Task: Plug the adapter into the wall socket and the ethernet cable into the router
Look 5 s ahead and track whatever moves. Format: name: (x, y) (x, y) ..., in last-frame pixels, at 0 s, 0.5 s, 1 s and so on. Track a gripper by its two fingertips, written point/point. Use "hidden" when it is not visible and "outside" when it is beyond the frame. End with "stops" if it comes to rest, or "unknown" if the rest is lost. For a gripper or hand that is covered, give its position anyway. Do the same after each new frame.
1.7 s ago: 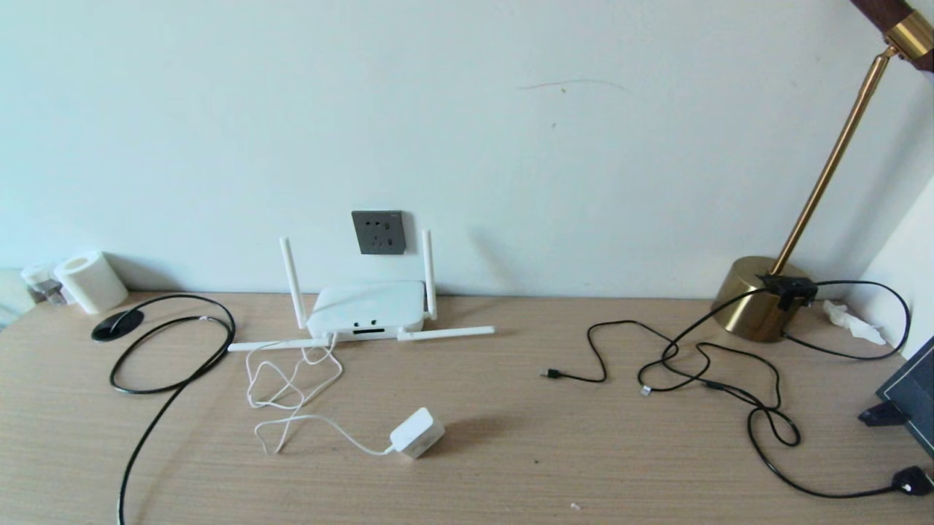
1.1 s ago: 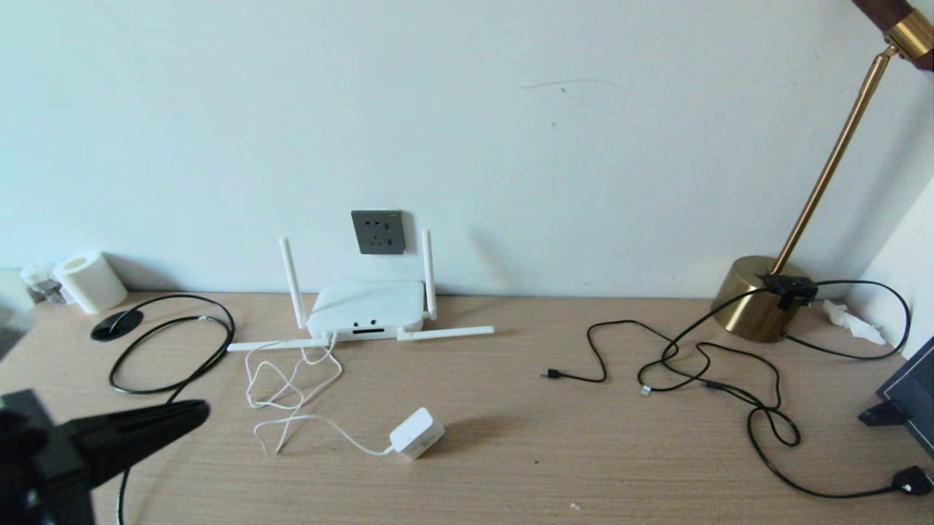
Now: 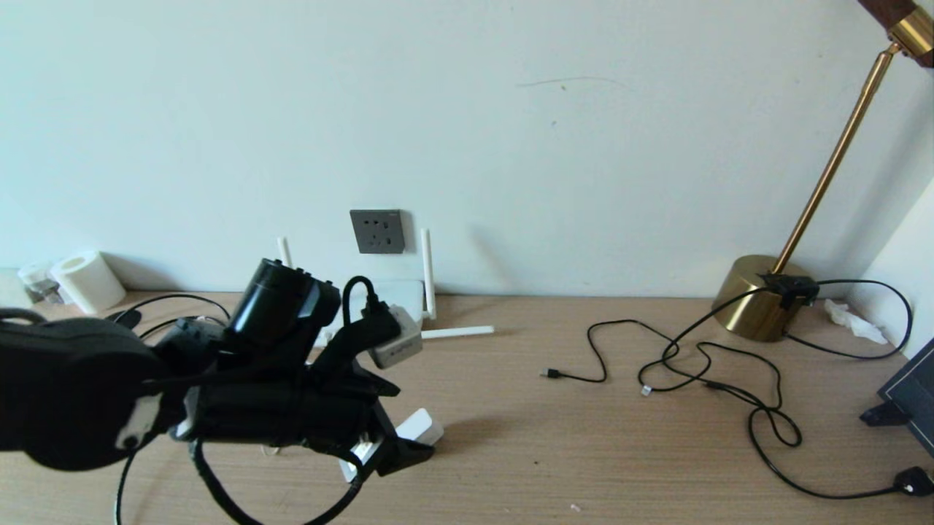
white power adapter: (417, 433) (417, 433) (417, 433) (417, 433) (417, 433) (418, 434) (405, 428) (338, 387) (271, 370) (264, 369) (287, 365)
robot's left gripper: (383, 380)/(421, 434) (385, 401)/(422, 466) (383, 398)/(419, 464) (386, 401)/(422, 467) (389, 402)/(425, 467) (402, 411)/(421, 444) (399, 417)/(409, 435) (336, 374)/(350, 392) (238, 346)/(260, 355) (254, 351)/(276, 356) (288, 377)/(308, 382)

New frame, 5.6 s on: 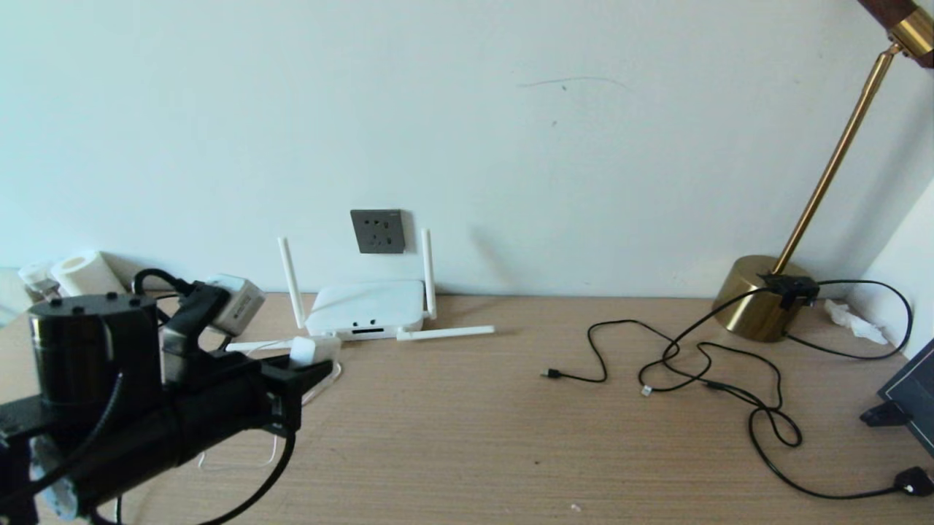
white power adapter: (314, 360) (328, 322) (342, 292) (352, 273) (355, 264) (356, 258) (356, 258) (356, 250) (360, 249) (363, 244) (365, 241)
robot's left gripper: (291, 351)/(312, 357) (316, 303)/(335, 306) (332, 283)/(350, 284) (341, 269)/(358, 269) (345, 262)/(362, 262) (344, 257)/(361, 257) (344, 258)/(361, 259) (343, 250)/(361, 251) (349, 249)/(366, 249) (351, 243)/(368, 244) (355, 241)/(372, 241)

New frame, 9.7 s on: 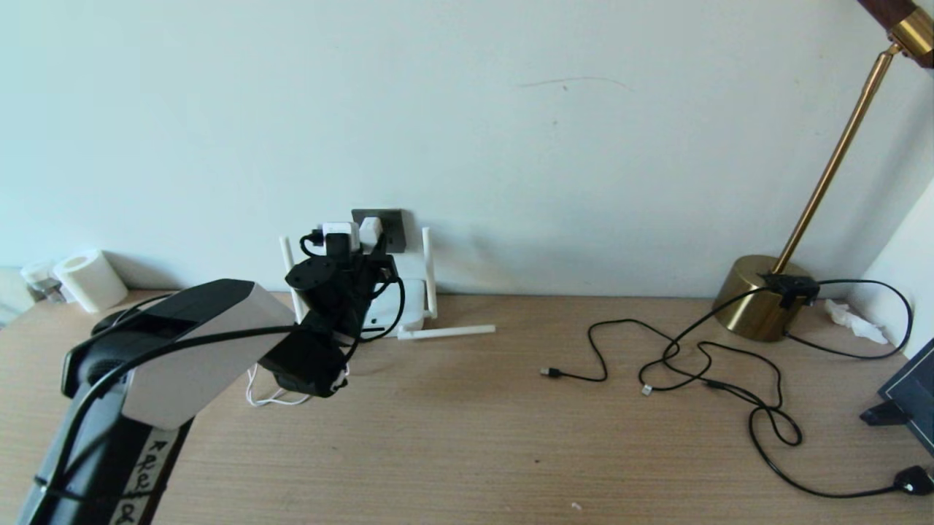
robot's left gripper: (362, 235)/(377, 235) (359, 237)/(375, 238) (358, 239)/(373, 239) (359, 240)/(374, 241) (359, 242)/(374, 242) (356, 241)/(372, 242) (343, 237)/(381, 238) (339, 236)/(389, 238) (324, 221)/(386, 224) (247, 174)/(331, 180) (221, 258)/(231, 262)

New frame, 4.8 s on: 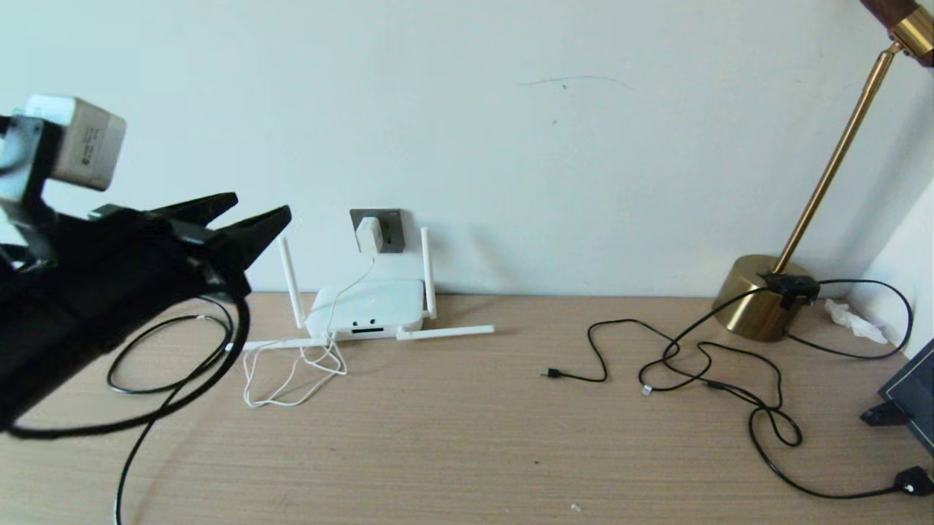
robot's left gripper: (215, 193)/(270, 205) (165, 400)/(168, 403) outside outside outside outside outside (256, 457)/outside (269, 457)/outside (270, 471)/outside (272, 485)/outside

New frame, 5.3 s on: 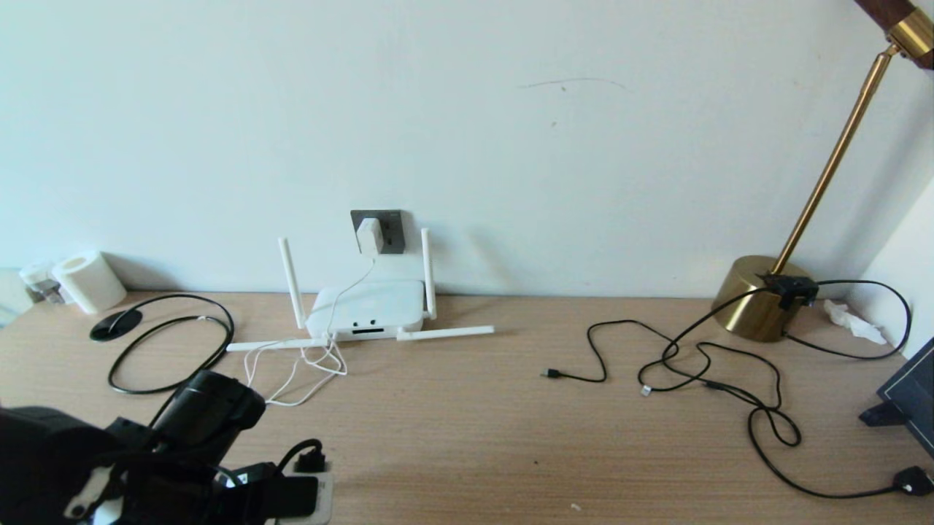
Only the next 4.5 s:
black ethernet cable: (166, 373) (166, 373) (166, 372) (170, 375) (177, 383) (187, 386) (197, 382) (201, 378) (214, 389) (225, 390)
robot's left gripper: (277, 486)/outside (275, 505)/outside outside outside (276, 477)/(276, 482) (257, 459)/(258, 465) (242, 304)/(244, 307) (265, 321)/(268, 323) (290, 357)/(292, 360) (308, 359)/(310, 361)

